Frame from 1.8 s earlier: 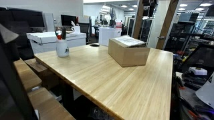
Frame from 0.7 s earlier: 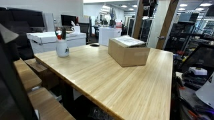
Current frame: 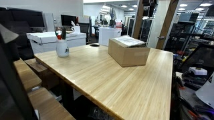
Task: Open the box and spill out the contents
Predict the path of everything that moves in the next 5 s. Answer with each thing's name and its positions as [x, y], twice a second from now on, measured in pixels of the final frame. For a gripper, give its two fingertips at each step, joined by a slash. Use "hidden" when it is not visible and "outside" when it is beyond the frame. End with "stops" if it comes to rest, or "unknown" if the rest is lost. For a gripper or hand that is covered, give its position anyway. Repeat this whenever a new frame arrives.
gripper: [150, 17]/[145, 17] [151, 26]/[147, 27] [149, 32]/[146, 34] [150, 37]/[148, 39] [150, 39]/[150, 42] [148, 39]/[145, 39] [146, 40]/[143, 39] [145, 42]/[141, 41] [144, 43]/[140, 43] [142, 45]/[139, 44] [139, 42]/[138, 42]

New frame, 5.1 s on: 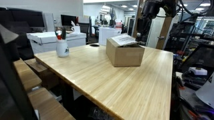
gripper: [138, 42]/[137, 41] [137, 39]/[137, 39] [138, 32]/[138, 32] [140, 21]/[139, 20] [137, 24]/[133, 22] [137, 31]/[129, 27] [137, 34]/[128, 27] [136, 39]/[126, 31] [135, 44]/[125, 36] [134, 45]/[124, 38] [134, 46]/[124, 38]

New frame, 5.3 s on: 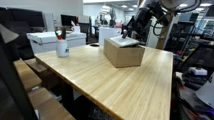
brown cardboard box: [124, 51] [122, 51] [121, 50] [121, 47] [122, 44] [122, 40] [123, 36] [121, 33] [119, 32] [116, 32] [114, 33]
gripper: [133, 46]/[124, 39] [131, 47]/[125, 42] [127, 42]/[124, 40] [124, 37]/[123, 36] [126, 34]/[126, 34] [130, 32]/[129, 32] [132, 26]/[131, 26] [131, 20]/[131, 20] [129, 17]/[129, 17] [127, 14]/[127, 14] [126, 11]/[126, 11]

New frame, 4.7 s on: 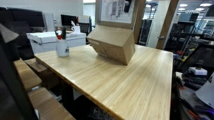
brown cardboard box: [114, 32] [113, 33] [114, 36] [115, 38] [117, 38] [119, 40] [120, 44] [121, 46] [120, 46] [117, 43] [113, 40]
blue and green block: hidden hidden hidden hidden hidden [129, 61] [134, 62] [136, 62] stops
yellow block: hidden hidden hidden hidden hidden [137, 56] [143, 55] [146, 54] stops
small white plastic piece: hidden hidden hidden hidden [131, 59] [149, 62] [177, 85] [188, 97] stops
gripper: [127, 12]/[126, 12] [126, 12]/[126, 11] [128, 15]/[127, 15] [130, 21]/[130, 21] [133, 22]/[132, 22] [137, 26]/[136, 26] [139, 35]/[138, 35] [139, 38]/[138, 38] [139, 39]/[138, 39] [136, 33]/[135, 33] [132, 26]/[132, 26]

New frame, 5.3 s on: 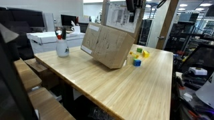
brown cardboard box: [112, 37] [112, 37] [112, 35] [112, 32] [114, 29] [121, 29] [121, 29] [119, 29] [119, 31] [117, 36] [114, 39]
blue and green block: [137, 62] [137, 62] [138, 62] [138, 62] [139, 63] [143, 64] stops
thin yellow and orange toy: [134, 55] [134, 55] [135, 55] [135, 55] [137, 55] [140, 57] hidden [135, 57] [135, 57] hidden hidden
plain wooden block: [129, 60] [129, 60] [130, 59] [130, 59] [132, 58] [138, 59] [140, 59] [140, 59] [141, 59] [142, 59] [143, 59]
gripper: [132, 22]/[131, 22] [132, 18]/[131, 18] [131, 14]/[131, 14] [131, 10]/[130, 10] [133, 9]/[132, 9] [141, 10]/[141, 10] [140, 11]/[140, 11] [137, 10]/[137, 11] [137, 16]/[137, 16] [135, 18]/[135, 18] [131, 20]/[131, 20]

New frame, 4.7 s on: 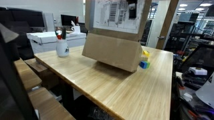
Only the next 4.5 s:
brown cardboard box: [115, 37] [114, 41] [113, 48] [112, 48] [110, 50] [105, 61] [104, 62] stops
gripper: [133, 19]/[133, 19] [131, 25]/[130, 24] [131, 32]/[129, 31] [131, 29]/[125, 26] [131, 12]/[123, 1] [135, 0]/outside [140, 13]/[133, 6] [146, 22]/[140, 21] [153, 22]/[148, 23] [157, 23]/[153, 23]

